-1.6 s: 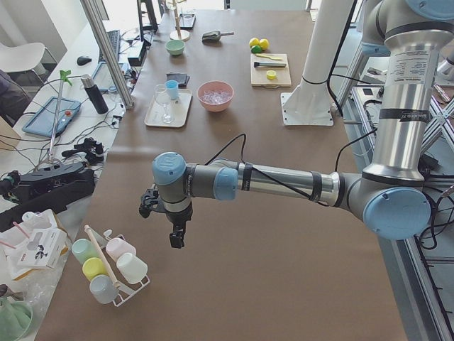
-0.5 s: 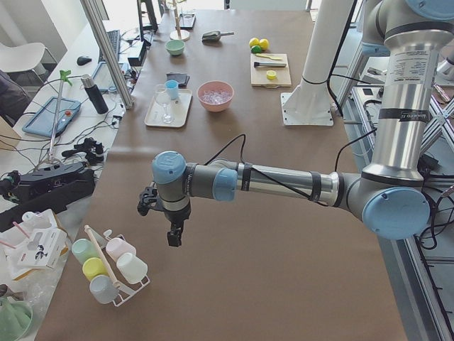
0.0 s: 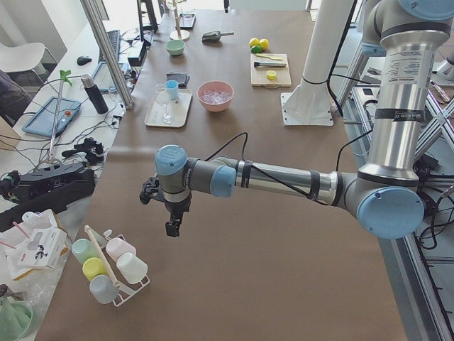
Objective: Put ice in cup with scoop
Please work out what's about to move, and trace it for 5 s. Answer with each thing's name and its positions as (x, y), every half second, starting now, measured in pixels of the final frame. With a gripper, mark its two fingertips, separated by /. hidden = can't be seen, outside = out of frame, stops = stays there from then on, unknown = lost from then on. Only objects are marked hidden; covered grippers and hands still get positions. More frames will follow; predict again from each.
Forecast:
robot's left gripper: (176, 235)/(186, 213) (176, 207)/(190, 191) (177, 172)/(197, 167) (187, 149)/(206, 148) (192, 136)/(210, 137) (191, 128)/(207, 128) (194, 125)/(210, 124) (197, 126)/(213, 125) (203, 122)/(219, 121) (210, 116)/(226, 116) (209, 114)/(224, 114)
robot's right gripper: (226, 14)/(228, 8) (225, 23)/(226, 17) (227, 29)/(228, 23) (226, 34)/(228, 28) (227, 39)/(228, 33) (228, 41)/(229, 37) (228, 40)/(228, 39) (227, 37)/(226, 35) (223, 36)/(221, 35) (227, 32)/(226, 30) (227, 36)/(225, 35)

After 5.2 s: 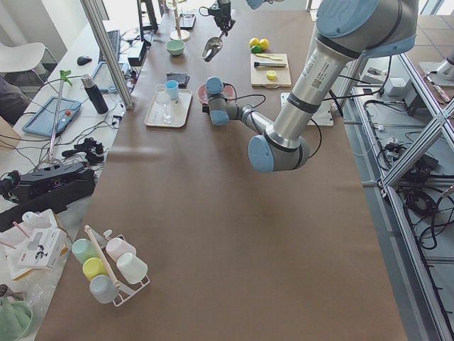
metal scoop: (214, 47) (214, 55) (215, 63) (218, 70) (219, 74) (218, 76) (216, 79) (217, 79) (218, 79) (216, 80) (213, 79)
robot's right gripper: (226, 39)/(223, 38) (224, 43)/(221, 42) (225, 47)/(221, 46) (225, 57)/(221, 56) (226, 52)/(223, 51) (225, 53)/(222, 53) (223, 60)/(220, 59) (224, 64)/(221, 63) (226, 69)/(222, 68) stops

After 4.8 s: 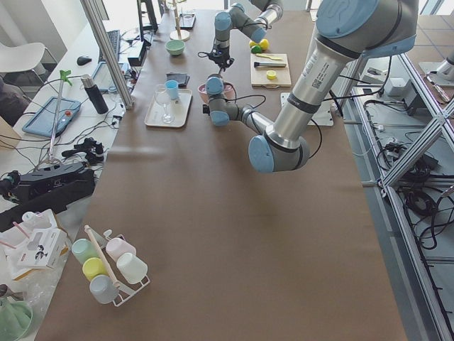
metal scoop: (214, 80) (212, 78) (209, 75) (198, 68) (185, 62) (181, 63) (179, 65) (181, 63) (183, 61) (191, 45) (200, 28)
robot's left gripper: (209, 115)/(225, 114) (209, 115)/(225, 114) (209, 115)/(225, 114) (209, 115)/(225, 114) (209, 115)/(225, 114) (208, 116)/(224, 115) (205, 116)/(221, 115) (202, 119)/(218, 118) (199, 123)/(215, 121) (196, 126)/(212, 122) (188, 141)/(203, 132)
robot's right gripper: (224, 72)/(221, 71) (222, 70)/(219, 69) (223, 70)/(220, 69) (218, 59)/(215, 58) (206, 55)/(203, 54) (198, 55)/(196, 54) (196, 52)/(194, 50) (195, 48)/(193, 46) (199, 45)/(196, 44) (210, 33)/(208, 32) (219, 27)/(219, 25)

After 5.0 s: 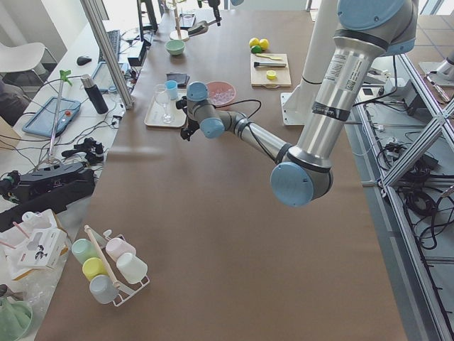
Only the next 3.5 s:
metal scoop: (200, 28) (205, 30) (209, 33) (213, 35) stops
robot's left gripper: (188, 140)/(204, 131) (176, 171)/(189, 157) (168, 215)/(176, 195) (167, 237)/(176, 215) (170, 242)/(179, 219) (181, 249)/(188, 224) (184, 255)/(191, 231) (183, 254)/(191, 229)
robot's right gripper: (219, 27)/(218, 25) (224, 30)/(224, 28) (226, 34)/(226, 32) (227, 36)/(228, 32) (228, 32)/(229, 27) (229, 21)/(229, 15) (231, 13)/(231, 7) (231, 11)/(231, 5)

